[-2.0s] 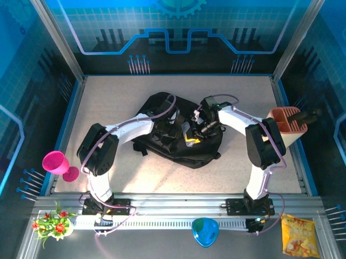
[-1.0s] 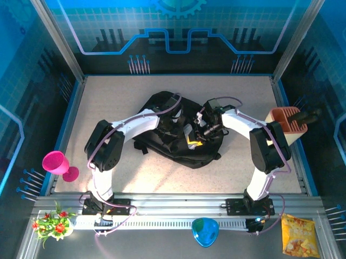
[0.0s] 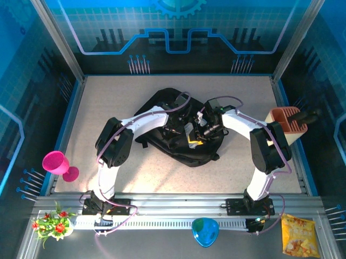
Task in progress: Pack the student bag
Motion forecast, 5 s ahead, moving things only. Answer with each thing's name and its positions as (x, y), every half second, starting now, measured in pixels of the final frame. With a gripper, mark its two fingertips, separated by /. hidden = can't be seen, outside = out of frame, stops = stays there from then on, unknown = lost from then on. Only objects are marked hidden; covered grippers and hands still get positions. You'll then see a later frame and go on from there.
small grey-white packet: (191, 135) (190, 135) (186, 133) (185, 128) (185, 129) hidden hidden hidden hidden hidden hidden
left gripper: (180, 134)/(181, 132) (177, 132)/(178, 130) (174, 133)/(175, 131) (173, 133)/(175, 130) (173, 132)/(174, 129) (173, 131)/(175, 128) (167, 125)/(168, 116) (142, 133)/(146, 123) (131, 135)/(138, 126) (128, 137)/(139, 125) (127, 139)/(141, 125)
right gripper: (189, 142)/(188, 135) (188, 142)/(187, 135) (183, 138)/(183, 132) (182, 133)/(181, 126) (189, 138)/(190, 132) (179, 126)/(179, 122) (184, 127)/(184, 120) (167, 140)/(162, 132) (162, 145)/(155, 138) (164, 143)/(158, 137) (164, 142)/(159, 136)

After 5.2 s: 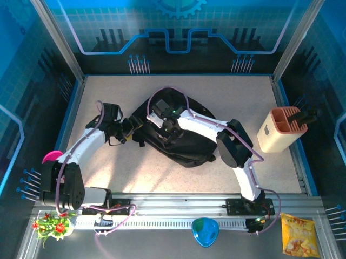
black backpack: (176, 128) (178, 127) (180, 126) (180, 126) (179, 123) (178, 111) (179, 111) (180, 119) (182, 126) (183, 130) (183, 131)
left gripper: (128, 140)/(143, 125) (154, 139)/(161, 131) (161, 137)/(163, 133) (159, 136)/(161, 133) (157, 130)/(159, 128) (156, 112)/(157, 110) (156, 114)/(157, 112) (157, 124)/(157, 122) (158, 129)/(158, 127) (159, 128)/(159, 126) (160, 123)/(161, 121)
right gripper: (164, 142)/(159, 136) (173, 133)/(167, 125) (173, 134)/(167, 125) (188, 122)/(184, 116) (198, 113)/(196, 110) (194, 114)/(193, 111) (195, 116)/(194, 113) (196, 127)/(195, 123) (191, 120)/(190, 115) (188, 124)/(187, 118) (185, 133)/(184, 128)

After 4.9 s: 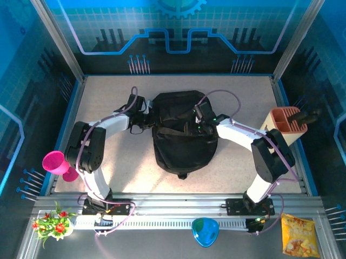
left gripper: (160, 124)/(161, 122) (160, 121)/(161, 119) (161, 125)/(162, 122) (160, 130)/(160, 128) (160, 131)/(160, 129) (159, 132)/(160, 130) (160, 132)/(160, 130) (160, 132)/(161, 130) (161, 132)/(162, 130) (156, 123)/(156, 117) (135, 122)/(143, 113)
right gripper: (186, 133)/(185, 127) (182, 133)/(181, 127) (178, 130)/(177, 124) (171, 127)/(168, 120) (165, 129)/(163, 123) (160, 130)/(158, 126) (164, 129)/(163, 127) (177, 127)/(175, 124) (189, 124)/(188, 121) (199, 120)/(196, 110) (209, 121)/(215, 109)

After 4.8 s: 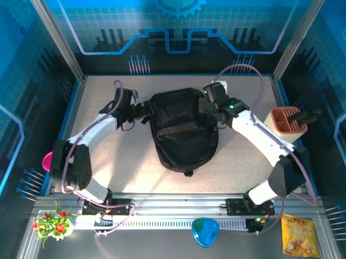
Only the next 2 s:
left gripper: (152, 117)/(152, 107) (110, 131)/(129, 123) (97, 131)/(125, 124) (102, 128)/(128, 122) (103, 126)/(129, 120)
right gripper: (204, 118)/(201, 103) (218, 125)/(237, 119) (222, 127)/(249, 125) (222, 125)/(249, 122) (224, 123)/(250, 121)

